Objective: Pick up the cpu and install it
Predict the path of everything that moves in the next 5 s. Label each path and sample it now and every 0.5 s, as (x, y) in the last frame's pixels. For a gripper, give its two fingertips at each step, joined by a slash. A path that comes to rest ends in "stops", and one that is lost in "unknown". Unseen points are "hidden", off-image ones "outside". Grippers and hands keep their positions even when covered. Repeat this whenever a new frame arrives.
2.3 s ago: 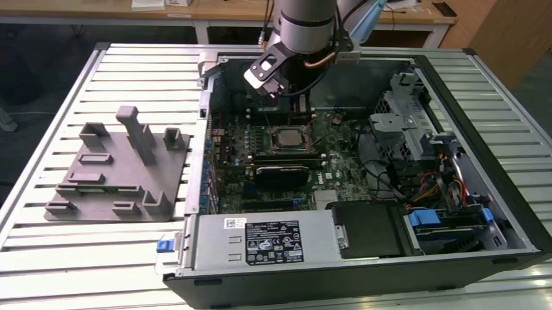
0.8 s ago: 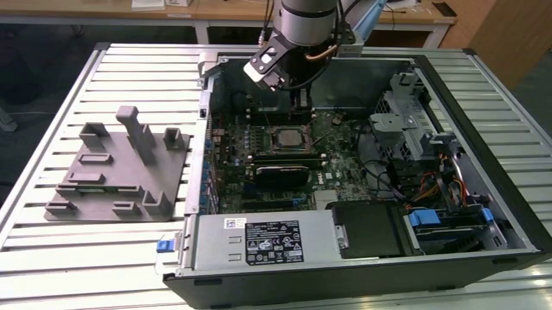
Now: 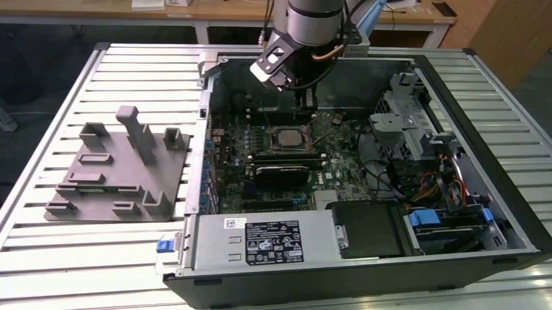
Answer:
gripper: (300, 122)/(300, 122) (302, 122)/(302, 122) (304, 122)/(304, 122) (307, 122)/(307, 122) (310, 122)/(310, 122) (314, 122)/(314, 122) (319, 122)/(319, 122) (322, 122)/(322, 122) (325, 122)/(325, 122) (328, 122)/(328, 122) (331, 122)/(331, 122)

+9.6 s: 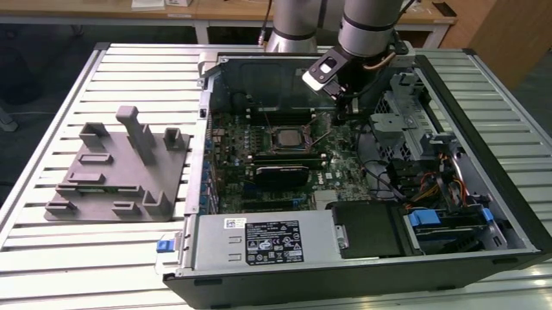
metal CPU socket load plate: (319, 128) (319, 128) (319, 128) (318, 128) (317, 128) (315, 127) (313, 127) (310, 127) (306, 128) (299, 132) (292, 137)
gripper: (337, 127)/(336, 127) (336, 128)/(336, 128) (336, 128)/(336, 128) (333, 128)/(333, 128) (330, 128)/(329, 128) (326, 128)/(326, 128) (323, 128)/(323, 128) (319, 128)/(319, 128) (315, 128)/(315, 128) (311, 128)/(311, 128) (305, 128)/(305, 128)

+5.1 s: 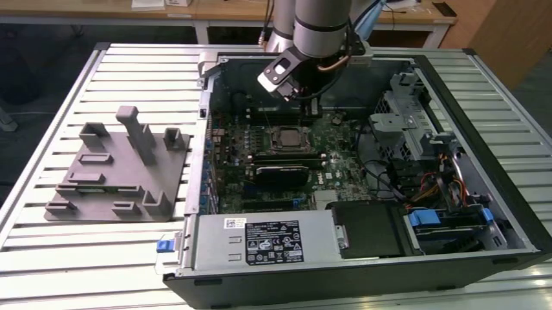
gripper: (304, 128)/(304, 128) (301, 129)/(301, 129) (298, 130)/(298, 130) (295, 132)/(295, 132) (293, 134)/(293, 134) stops

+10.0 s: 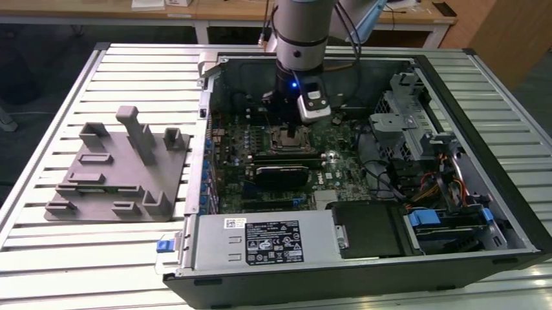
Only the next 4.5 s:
gripper: (291, 138)/(290, 138) (291, 138)/(290, 138) (290, 139)/(290, 139) (290, 139)/(290, 139) (289, 139)/(289, 139) (286, 139)/(286, 139) (283, 139)/(282, 139) (278, 140)/(278, 140) stops

